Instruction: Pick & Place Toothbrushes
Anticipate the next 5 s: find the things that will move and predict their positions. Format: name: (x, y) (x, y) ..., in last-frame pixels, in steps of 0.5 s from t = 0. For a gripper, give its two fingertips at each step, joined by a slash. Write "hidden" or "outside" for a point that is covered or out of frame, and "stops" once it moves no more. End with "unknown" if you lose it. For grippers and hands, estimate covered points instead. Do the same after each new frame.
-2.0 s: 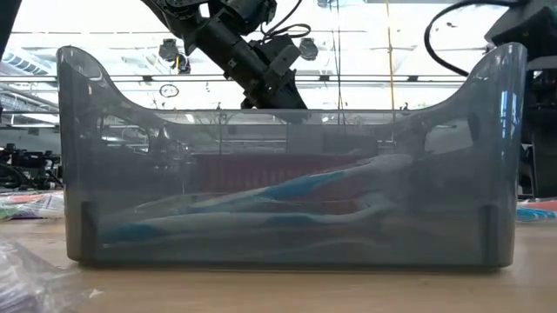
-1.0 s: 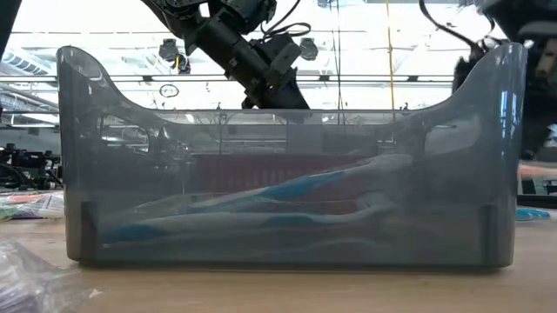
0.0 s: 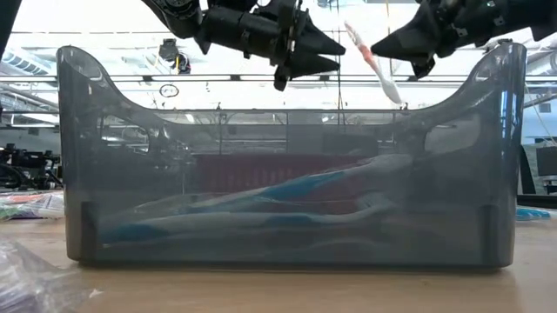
orange and white wrapped toothbrush: (373, 63) (360, 52) (349, 51) (346, 52) (338, 62) (318, 74) (291, 84) (281, 91) (278, 103) (285, 110) hidden
robot's left gripper: (340, 65)/(345, 51) (347, 45)/(352, 28) (348, 39)/(355, 20) (350, 33)/(351, 31) (349, 44)/(349, 43) (330, 57)/(330, 56) (313, 64)/(314, 64) (301, 79)/(301, 78) (296, 99)/(299, 92) (294, 106)/(302, 88) (300, 103)/(309, 79)
robot's right gripper: (373, 50)/(373, 50) (362, 38)/(362, 38) (353, 38)/(353, 38) (351, 45)/(351, 45) (354, 51)/(354, 58) (357, 60)/(356, 69) (357, 61)/(356, 70) (358, 62)/(356, 70) (359, 66)/(358, 74) (367, 86)/(366, 94) (410, 124)/(404, 136)

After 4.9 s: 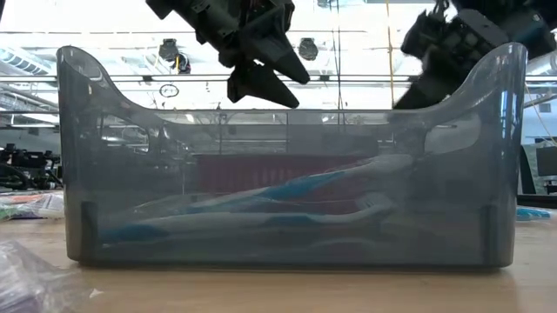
blue and white wrapped toothbrush: (533, 214) (533, 214) (532, 214) (528, 211) (524, 207) (519, 202) (485, 149) (438, 67) (429, 15) (403, 10) (380, 10)
robot's left gripper: (297, 105)/(307, 82) (301, 101)/(311, 79) (301, 102)/(311, 80) (301, 101)/(311, 80) (301, 101)/(311, 80) (302, 101)/(311, 80) (308, 94)/(318, 71) (332, 61)/(341, 34) (353, 7)/outside outside outside
robot's right gripper: (394, 108)/(389, 120) (463, 170)/(457, 183) (478, 190)/(470, 202) (471, 210)/(464, 220) (475, 221)/(470, 228) (465, 216)/(464, 217) (434, 127)/(433, 128) (411, 50)/(410, 52) outside outside outside

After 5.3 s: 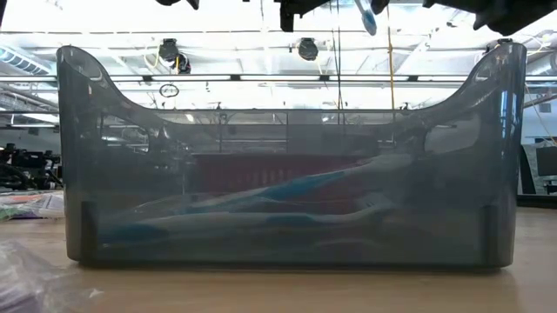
blue and white wrapped toothbrush: (366, 10) (360, 13) (354, 15) (297, 28) (263, 49) (242, 67) (226, 77) (245, 91) (267, 142) (284, 188) (284, 188)
robot's left gripper: outside outside outside (308, 1)/(308, 1) (274, 10)/(274, 9) (259, 73)/(259, 72) (240, 67)/(240, 66) (252, 104)/(252, 104) (259, 114)/(259, 99) (283, 114)/(287, 94) (284, 113)/(287, 94)
robot's right gripper: outside outside outside outside (346, 2)/(343, 9) (358, 31)/(355, 38) (377, 25)/(373, 33) (424, 33)/(417, 43) (525, 84)/(512, 96) outside outside

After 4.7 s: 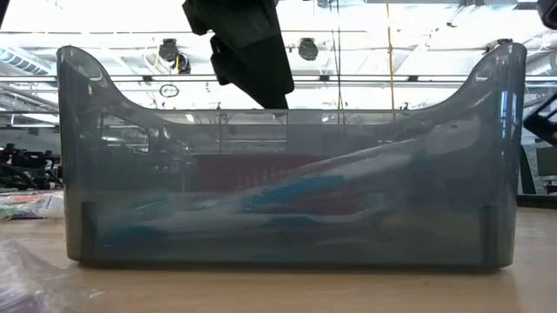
robot's left gripper: (283, 114)/(287, 94) (284, 113)/(287, 93) (284, 112)/(287, 92) (284, 112)/(287, 92) (284, 113)/(287, 93) (283, 113)/(287, 93) (283, 113)/(287, 93) (282, 112)/(287, 92) (295, 105)/(301, 81) (364, 49)/(376, 12) outside

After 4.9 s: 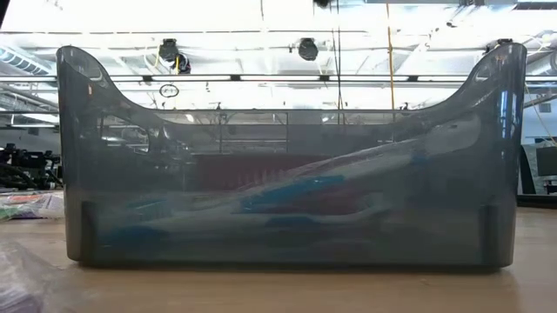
pale purple toothbrush: hidden hidden hidden hidden hidden (304, 31) (283, 64) (266, 108) (262, 126) (269, 142) hidden
robot's left gripper: outside outside outside outside outside outside (287, 68)/(288, 68) (269, 113)/(269, 113) (260, 142)/(260, 142) (273, 135)/(278, 132) (266, 128)/(274, 124)

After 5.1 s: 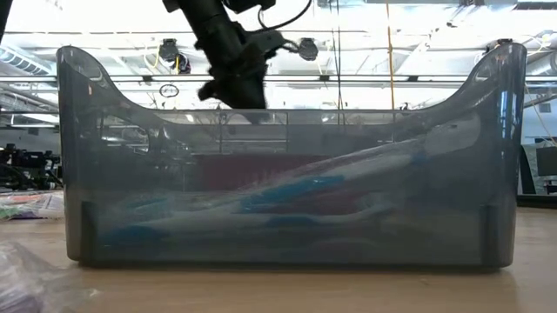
blue and white wrapped toothbrush: hidden hidden hidden hidden hidden hidden (158, 167) (186, 94) (198, 9) hidden hidden
robot's left gripper: (258, 125)/(266, 121) (173, 133)/(181, 135) (134, 175)/(143, 178) (122, 192)/(132, 194) (133, 195)/(143, 197) (127, 210)/(131, 211) (147, 189)/(148, 189) (190, 101)/(191, 101) outside outside outside

